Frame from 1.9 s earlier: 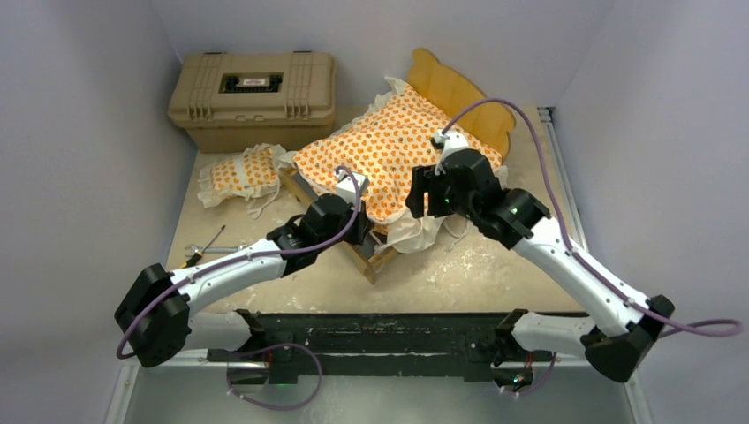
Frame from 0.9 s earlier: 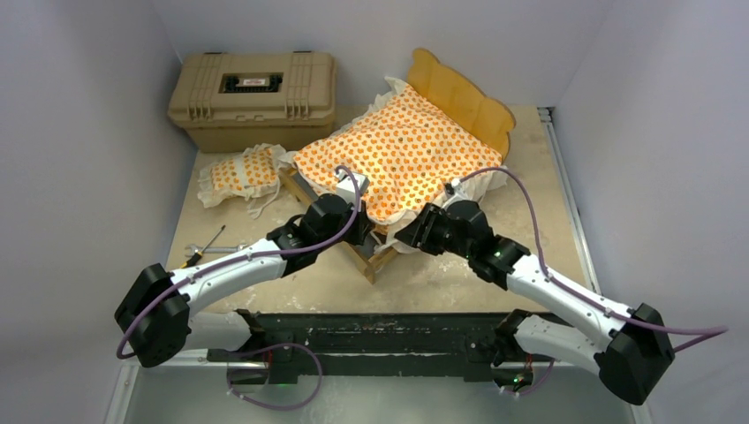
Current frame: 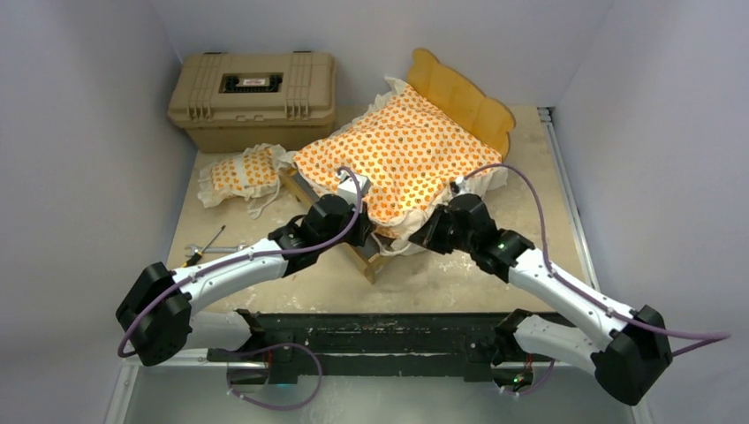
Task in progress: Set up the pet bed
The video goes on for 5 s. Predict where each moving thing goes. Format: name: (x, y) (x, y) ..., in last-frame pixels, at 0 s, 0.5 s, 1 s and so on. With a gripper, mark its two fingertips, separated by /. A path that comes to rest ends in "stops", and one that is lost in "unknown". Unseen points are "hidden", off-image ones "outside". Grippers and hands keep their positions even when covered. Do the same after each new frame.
robot's left gripper: (373, 225)/(374, 226) (373, 226)/(375, 226) (370, 227)/(375, 229) (345, 212)/(376, 221) (329, 226)/(361, 231) (340, 253)/(369, 266) (402, 276)/(426, 306) (389, 272)/(401, 293) (381, 271)/(384, 279) (377, 265)/(380, 270) (374, 265)/(374, 268)
robot's right gripper: (412, 237)/(412, 237) (445, 196)/(447, 196) (436, 205)/(452, 203) (410, 265)/(420, 262) (396, 273)/(406, 269) (399, 258)/(411, 256) (447, 216)/(473, 226) (476, 205)/(503, 222) (477, 209)/(505, 226) stops

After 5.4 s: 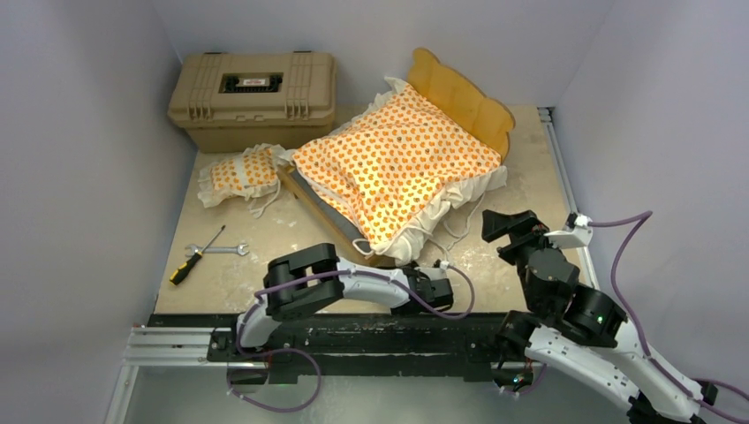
robot's left gripper: (381, 271)/(381, 272) (419, 295)/(421, 299) (403, 254)/(412, 274) (395, 249)/(401, 262) (394, 246)/(399, 256) (396, 245)/(399, 253) (416, 240)/(420, 246) (416, 268)/(422, 276) (370, 253)/(390, 263) (327, 231)/(353, 233) (332, 226)/(345, 224)
robot's right gripper: (486, 210)/(510, 227) (488, 210)/(512, 228) (488, 210)/(512, 228) (487, 210)/(511, 228) (487, 210)/(511, 228) (487, 209)/(511, 228) (488, 209)/(511, 227) (475, 208)/(502, 224) (432, 232)/(464, 235) (399, 258)/(427, 251) (386, 274)/(404, 261)

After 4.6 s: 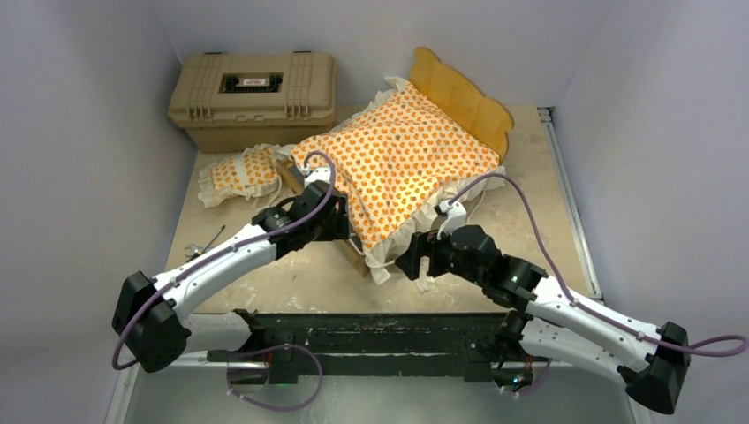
orange-patterned ruffled mattress: (398, 166) (399, 166) (426, 189) (447, 192) (459, 181) (461, 175) stops
wooden pet bed frame: (396, 163) (398, 160) (434, 185) (460, 189) (470, 179) stops
robot's left gripper: (323, 228)/(348, 227) (334, 225)/(342, 223) (335, 217)/(337, 217) (350, 202)/(353, 202) (361, 186)/(364, 186) (366, 178)/(368, 178) (368, 175)/(370, 175) (369, 173)/(371, 173) (369, 171)/(373, 172) (346, 149)/(376, 152) (338, 241)/(363, 246)
robot's right gripper: (397, 260)/(423, 251) (383, 279)/(399, 266) (368, 292)/(382, 274) (360, 288)/(373, 267) (356, 274)/(370, 256) (368, 263)/(381, 248) (361, 258)/(367, 250) (365, 263)/(365, 263) (371, 298)/(373, 296) (369, 248)/(383, 241) (385, 253)/(399, 248)

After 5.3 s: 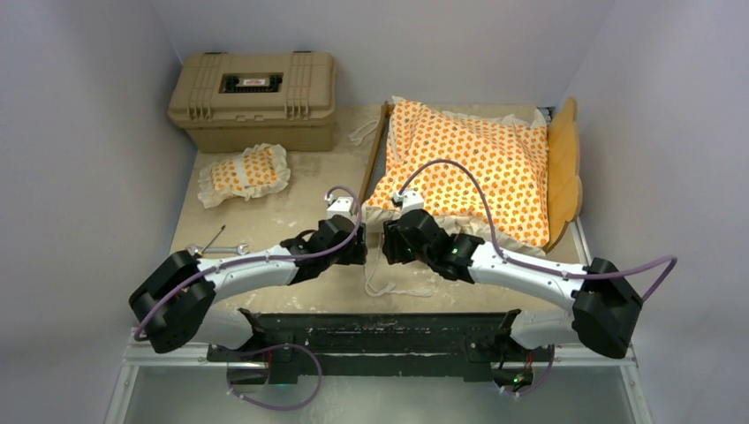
robot's left gripper: (344, 247)/(366, 249) (357, 247)/(359, 247) (340, 252)/(342, 252) (336, 256)/(337, 256) (335, 256)/(337, 256) (335, 256)/(337, 256) (361, 245)/(364, 246) (342, 240)/(363, 242) (347, 252)/(366, 257) (368, 262)/(373, 264) (353, 231)/(354, 232)
robot's right gripper: (383, 248)/(398, 244) (377, 256)/(391, 251) (362, 275)/(376, 267) (359, 260)/(375, 254) (363, 259)/(375, 255) (369, 254)/(371, 254) (377, 252)/(377, 252) (365, 247)/(365, 247) stops

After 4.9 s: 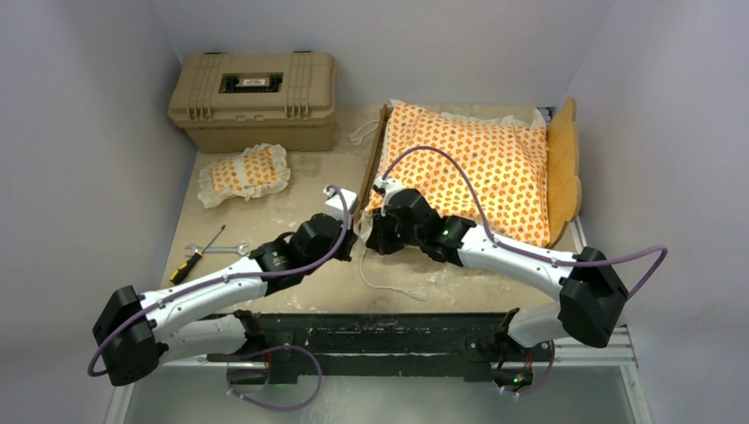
robot's left gripper: (354, 234)/(355, 235) (330, 257)/(333, 258) (317, 252)/(344, 257) (301, 259)/(327, 252) (303, 264)/(329, 255) (308, 266)/(327, 260) (320, 257)/(326, 255) (339, 239)/(345, 238) (319, 238)/(327, 235) (311, 251)/(320, 248) (311, 252)/(320, 248)
robot's right gripper: (368, 243)/(368, 243) (378, 263)/(378, 263) (375, 255)/(378, 253) (343, 244)/(348, 241) (357, 240)/(365, 237) (357, 239)/(360, 238) (351, 231)/(351, 231) (347, 243)/(347, 243) (347, 255)/(347, 255) (345, 245)/(352, 239) (355, 244)/(361, 240)

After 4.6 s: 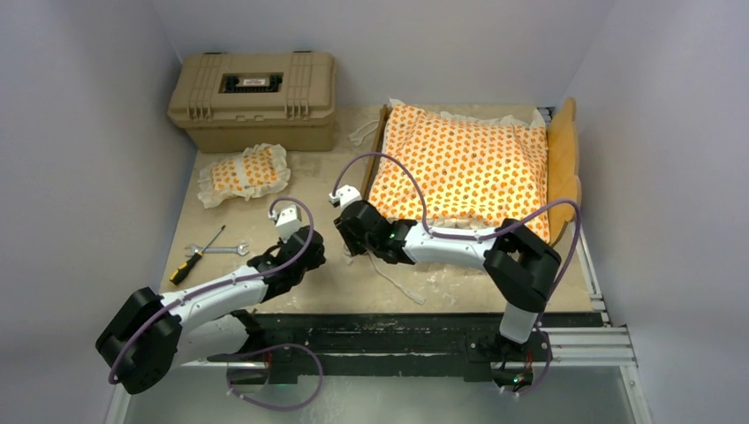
robot's left gripper: (311, 251)/(320, 248) (311, 252)/(320, 248) (313, 252)/(322, 249) (332, 236)/(349, 235) (356, 210)/(371, 221) (353, 215)/(361, 226) (362, 222)/(366, 233) (366, 233)/(366, 234) (362, 222)/(362, 224) (361, 221)/(361, 222) (356, 208)/(357, 209)
robot's right gripper: (347, 241)/(354, 236) (355, 243)/(361, 240) (362, 242)/(362, 242) (370, 229)/(370, 229) (372, 231)/(372, 231) (369, 225)/(369, 225) (368, 227)/(368, 227) (368, 227)/(368, 227) (377, 231)/(387, 226) (374, 262)/(385, 256) (382, 258)/(383, 258)

